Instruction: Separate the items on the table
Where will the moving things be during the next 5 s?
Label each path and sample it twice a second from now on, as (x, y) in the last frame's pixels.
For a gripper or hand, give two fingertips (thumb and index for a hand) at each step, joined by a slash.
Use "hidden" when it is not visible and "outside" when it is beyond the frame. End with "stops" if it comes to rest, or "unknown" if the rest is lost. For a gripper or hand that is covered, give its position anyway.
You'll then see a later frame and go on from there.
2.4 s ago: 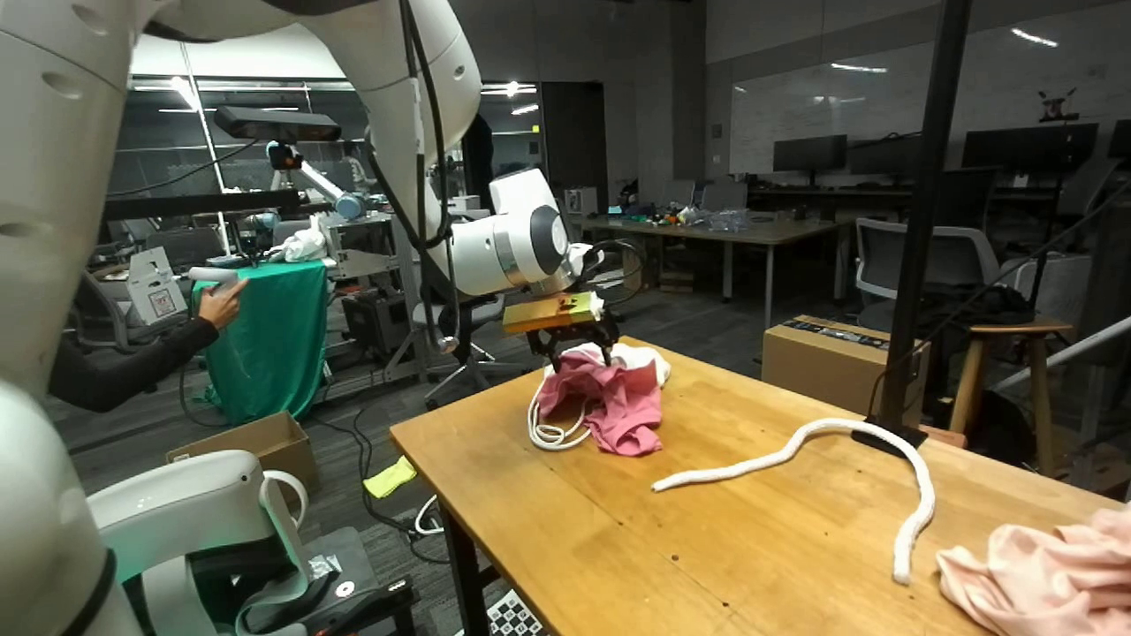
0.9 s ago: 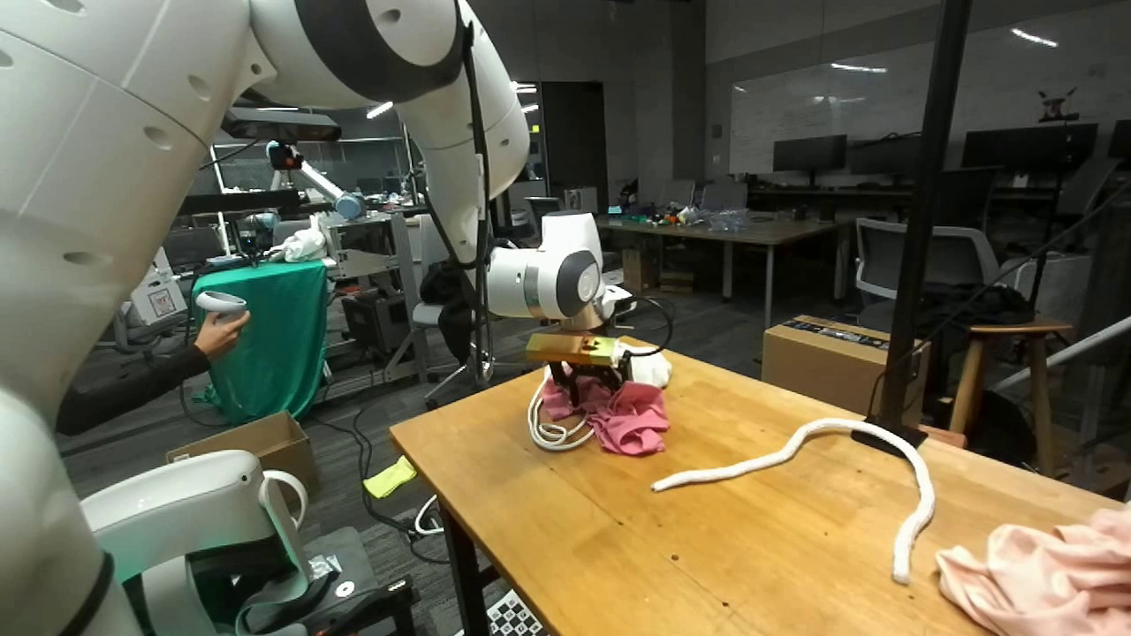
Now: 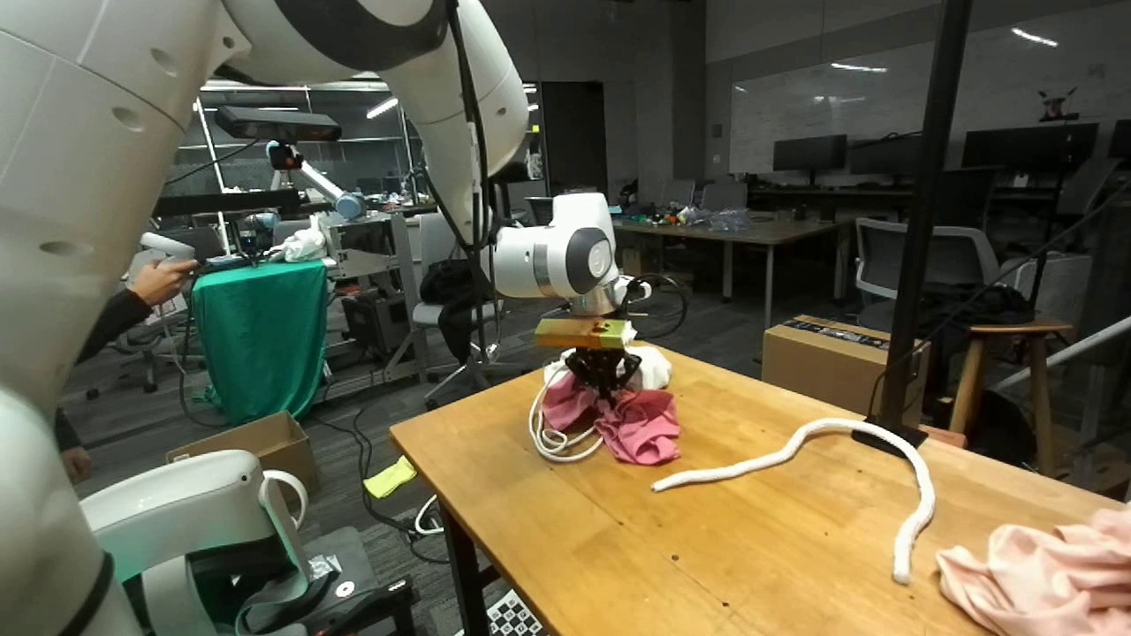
pink cloth: (619, 419) (622, 402) (625, 386) (631, 376) (682, 450) (704, 527) (713, 567) (695, 569) stops
thin white rope: (564, 428) (567, 428) (571, 428) (574, 428) (576, 433) (587, 449) (597, 474) (596, 488) stops
human hand on the right: (163, 261)/(196, 263) (128, 257)/(160, 261) (93, 253)/(124, 260) (58, 251)/(89, 260) (32, 276)/(65, 286) (21, 302)/(53, 313) outside (42, 290)/(78, 293) (75, 292)/(114, 295) (115, 295)/(158, 297) (156, 299)/(203, 299)
human hand on the left: (90, 463)/(85, 481) (96, 457)/(90, 477) (101, 452)/(94, 473) (106, 447)/(99, 470) (108, 449)/(101, 470) (107, 451)/(100, 472) (106, 452)/(99, 473) (105, 452)/(97, 473) (94, 455)/(88, 475) (80, 459)/(76, 478) (67, 463)/(64, 481)
gripper: (611, 406)/(608, 405) (607, 366)/(603, 366) (604, 315)/(600, 316) (628, 335)/(624, 336) (675, 399)/(670, 399) (697, 471)/(691, 470) (712, 527)/(706, 525) (748, 542)/(704, 524) (737, 465)/(676, 453) (669, 403)/(616, 400) (625, 413)/(574, 407)

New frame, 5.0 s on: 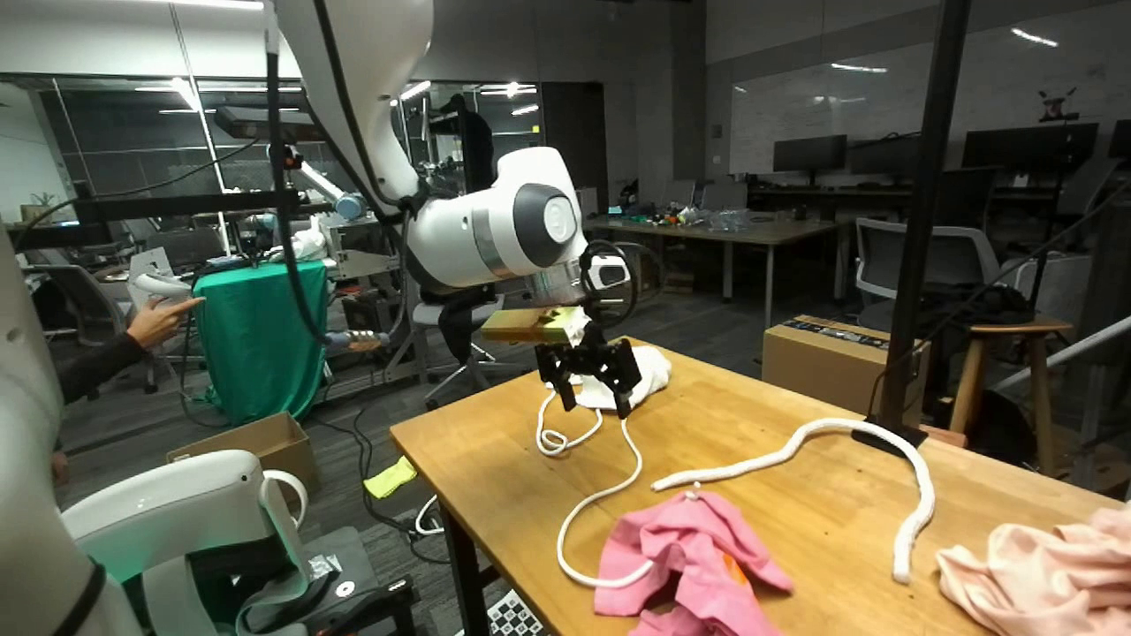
thin white rope: (596, 491) (596, 491) (596, 491) (596, 491) (598, 493) (603, 494) (606, 496) (606, 496) (603, 495) (607, 482) (613, 465)
human hand on the right: (156, 299)/(203, 299) (170, 310)/(216, 309) (176, 321)/(222, 320) (174, 331)/(219, 331) (169, 336)/(214, 337) (162, 343)/(212, 346) (155, 351)/(207, 352) (150, 352)/(195, 355) (138, 330)/(181, 335) (108, 298)/(146, 302) (73, 263)/(104, 267)
human hand on the left: (67, 463)/(64, 481) outside outside outside outside outside (72, 472)/(67, 489) (75, 469)/(70, 488) (80, 464)/(75, 485) (84, 458)/(78, 479) (88, 451)/(82, 473)
gripper: (625, 413)/(574, 407) (607, 431)/(558, 424) (604, 443)/(557, 435) (606, 452)/(559, 443) (625, 455)/(577, 445) (650, 459)/(601, 448) (669, 468)/(616, 457) (668, 473)/(615, 457) (647, 468)/(623, 460) (631, 460)/(624, 458) (642, 421)/(635, 420)

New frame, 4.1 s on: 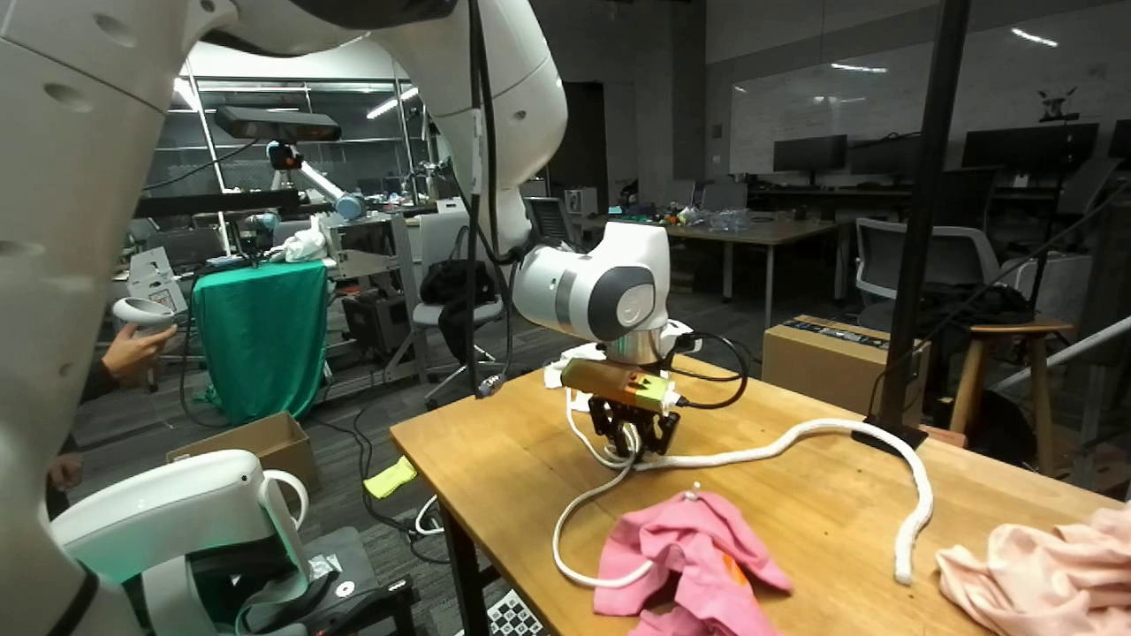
thin white rope: (603, 495) (608, 477) (614, 460) (616, 410) (595, 357) (566, 314) (530, 285) (506, 310) (486, 355) (469, 399) (479, 426)
human hand on the right: (134, 323)/(177, 329) (99, 289)/(134, 293) (63, 254)/(92, 257) (54, 191)/(80, 204) (78, 150)/(98, 170) (84, 123)/(102, 144) (93, 122)/(113, 142) (98, 157)/(122, 172) (102, 203)/(130, 211) (106, 247)/(138, 248) (108, 261)/(145, 263)
human hand on the left: (81, 463)/(76, 484) (85, 456)/(79, 477) (90, 450)/(83, 471) (96, 443)/(89, 464) (100, 439)/(93, 460) (104, 435)/(98, 456) (106, 435)/(102, 454) outside outside outside outside
gripper: (639, 465)/(624, 460) (632, 454)/(625, 452) (645, 404)/(638, 403) (635, 340)/(628, 339) (590, 278)/(583, 278) (550, 226)/(544, 226) (520, 194)/(515, 193) (483, 208)/(477, 206) (453, 271)/(447, 269) (455, 349)/(449, 347) (484, 406)/(478, 404)

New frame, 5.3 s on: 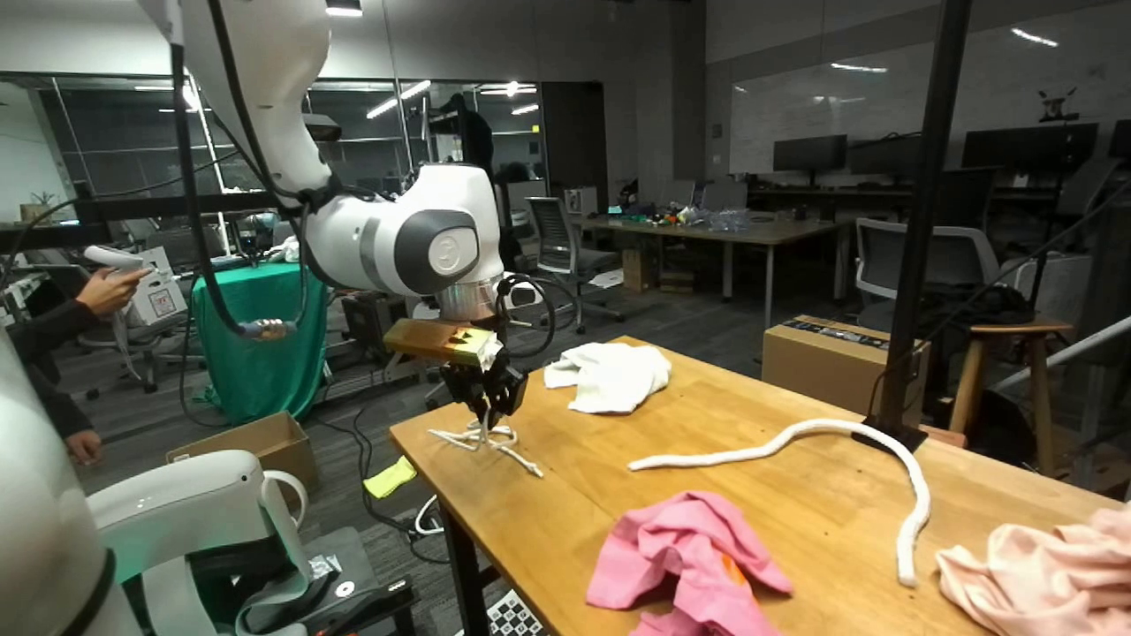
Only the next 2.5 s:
human hand on the right: (110, 269)/(149, 270) (114, 272)/(156, 271) (118, 276)/(163, 272) (134, 277)/(184, 274) (95, 240)/(145, 244) (18, 191)/(58, 193)
gripper: (494, 427)/(488, 426) (516, 437)/(484, 432) (572, 419)/(519, 420) (636, 394)/(582, 395) (681, 389)/(624, 386) (654, 362)/(590, 360)

